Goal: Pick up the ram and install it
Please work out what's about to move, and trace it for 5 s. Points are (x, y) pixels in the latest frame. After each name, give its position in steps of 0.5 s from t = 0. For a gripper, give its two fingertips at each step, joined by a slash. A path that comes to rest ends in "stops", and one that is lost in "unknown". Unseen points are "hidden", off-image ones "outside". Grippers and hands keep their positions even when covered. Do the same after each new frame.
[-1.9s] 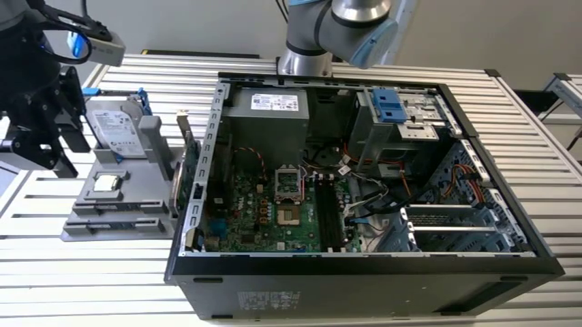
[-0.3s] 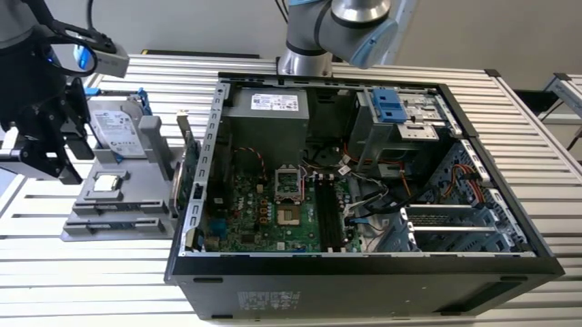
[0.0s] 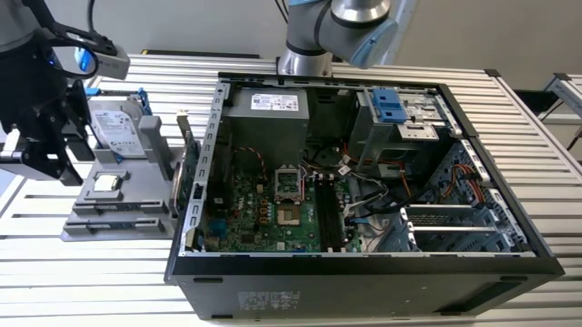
gripper: (90, 142)/(63, 194) (91, 145)/(65, 196) (92, 147)/(66, 199) (93, 150)/(67, 201) (94, 153)/(68, 203) (95, 155)/(69, 206) (96, 158)/(70, 208) (97, 160)/(71, 210) (98, 162)/(72, 212) (99, 164)/(73, 214) (100, 166)/(75, 216)

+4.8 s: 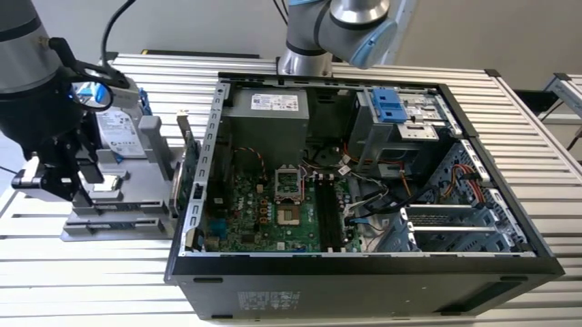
gripper: (100, 165)/(75, 215) (101, 167)/(76, 217) (102, 169)/(77, 219) (103, 171)/(79, 220) (105, 173)/(81, 222) (105, 174)/(82, 222) (105, 174)/(82, 222) (106, 174)/(83, 223) (107, 176)/(85, 224) stops

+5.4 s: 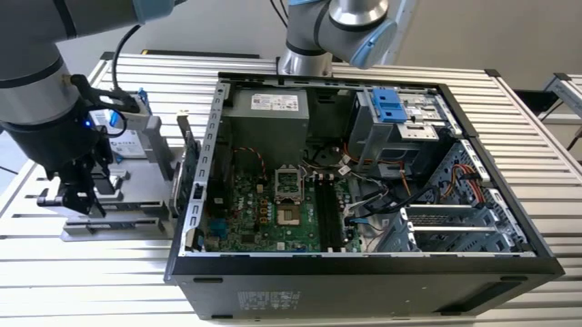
gripper: (111, 178)/(90, 226) (112, 180)/(92, 228) (114, 182)/(94, 230) (115, 185)/(95, 232) (115, 187)/(96, 235) (116, 190)/(97, 237) (117, 192)/(98, 239) (118, 194)/(99, 241) (119, 196)/(100, 243) stops

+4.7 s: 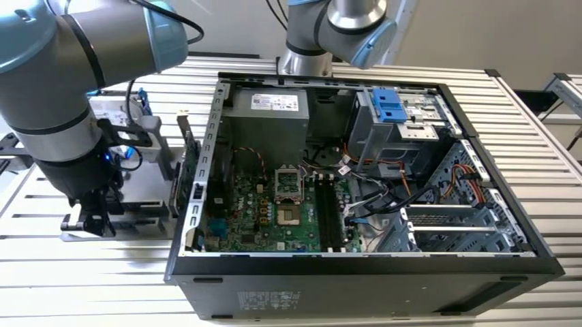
gripper: (120, 199)/(102, 245) (121, 200)/(103, 246) (121, 200)/(103, 246) (115, 226)/(115, 226) stops

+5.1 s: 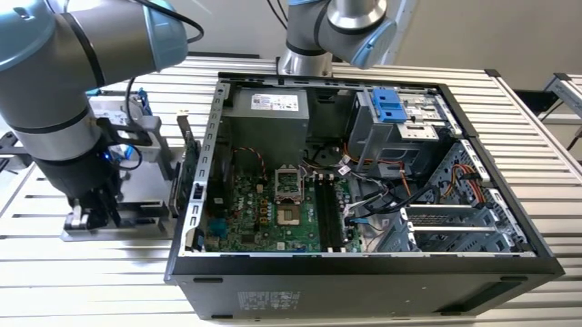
RAM stick: (113, 223) (112, 222) (110, 220) (109, 219) (109, 218) (107, 216) (106, 215) (106, 214) (105, 213) stops
gripper: (114, 225)/(114, 225) (113, 223)/(113, 223) (112, 222)/(112, 222) (111, 221)/(111, 221) (110, 220)/(110, 220) (109, 219)/(109, 219) (109, 218)/(109, 218) (108, 217)/(108, 217) (107, 216)/(107, 216) stops

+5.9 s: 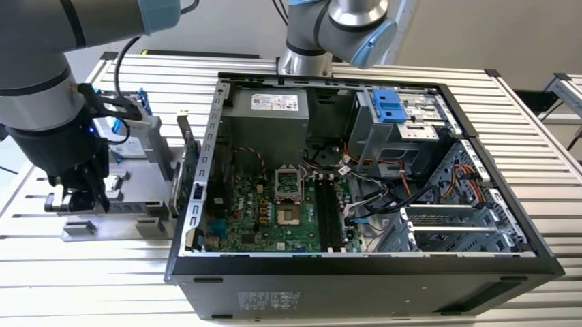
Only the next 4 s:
RAM stick: (101, 208) (100, 207) (99, 205) (98, 204) (97, 203) (96, 202) (96, 201) stops
gripper: (102, 209)/(102, 209) (101, 208)/(101, 208) (100, 207)/(100, 207) (99, 205)/(99, 205) (98, 204)/(98, 204) (97, 203)/(97, 203) (96, 202)/(96, 202) stops

